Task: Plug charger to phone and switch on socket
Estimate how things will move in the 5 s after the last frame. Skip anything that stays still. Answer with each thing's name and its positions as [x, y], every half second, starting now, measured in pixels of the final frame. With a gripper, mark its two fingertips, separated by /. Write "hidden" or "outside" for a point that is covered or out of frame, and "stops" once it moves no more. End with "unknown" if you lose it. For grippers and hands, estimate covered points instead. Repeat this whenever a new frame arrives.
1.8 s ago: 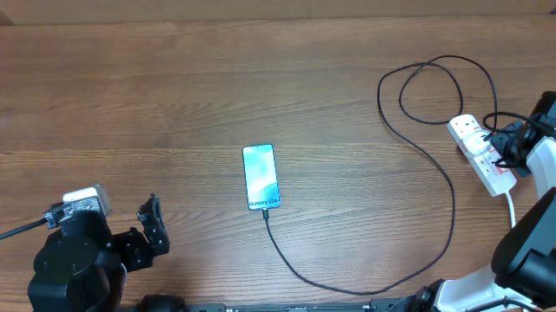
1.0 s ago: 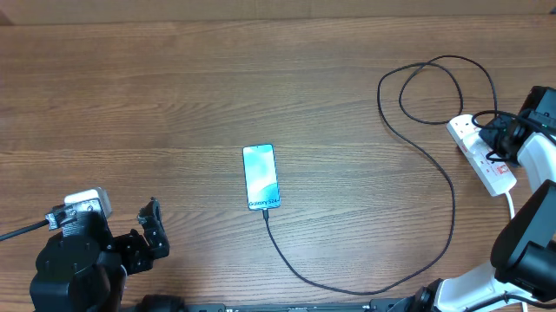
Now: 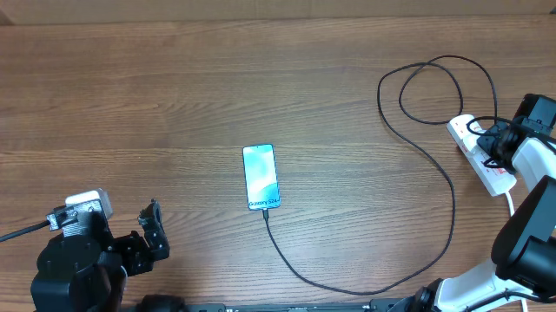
robot's left gripper: [95, 223]/[154, 206] [95, 224]/[154, 207] [95, 224]/[154, 207] [95, 224]/[154, 207] [83, 248]/[144, 231] outside/[134, 302] outside/[134, 302] outside/[133, 302] [59, 308]/[122, 289] [103, 192]/[157, 183] [140, 175]/[189, 175]
robot's right gripper: [496, 147]/[496, 147] [494, 148]/[494, 148] [490, 150]/[490, 150] [476, 161]/[476, 161] [450, 142]/[450, 142] [418, 135]/[418, 135] [411, 126]/[411, 126] [412, 119]/[412, 119] [412, 120]/[412, 120] [412, 122]/[412, 122] [414, 114]/[415, 114]

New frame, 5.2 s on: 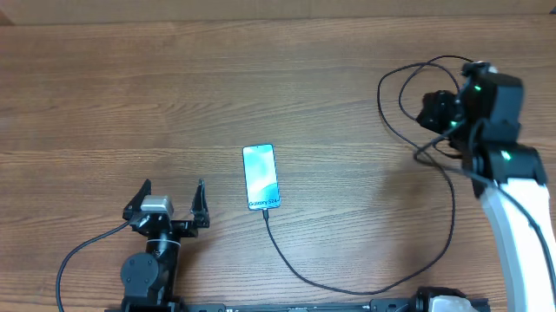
robot's right gripper: [427, 98]/[427, 98] [419, 100]/[442, 108] [405, 114]/[446, 128] [408, 115]/[450, 129] [405, 112]/[446, 125] [417, 144]/[466, 147] [435, 208]/[493, 208] [420, 186]/[474, 181] [406, 171]/[453, 165] [402, 173]/[443, 173] [402, 173]/[445, 173]

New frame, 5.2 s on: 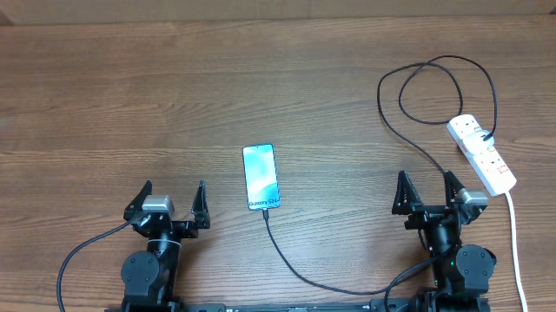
robot's left gripper: [149, 183]/[196, 183] [137, 186]/[183, 181] [136, 186]/[182, 181] [136, 186]/[182, 181] [136, 186]/[182, 181] [135, 186]/[182, 181] [136, 186]/[182, 181] [137, 186]/[184, 181] [140, 185]/[187, 182] stops

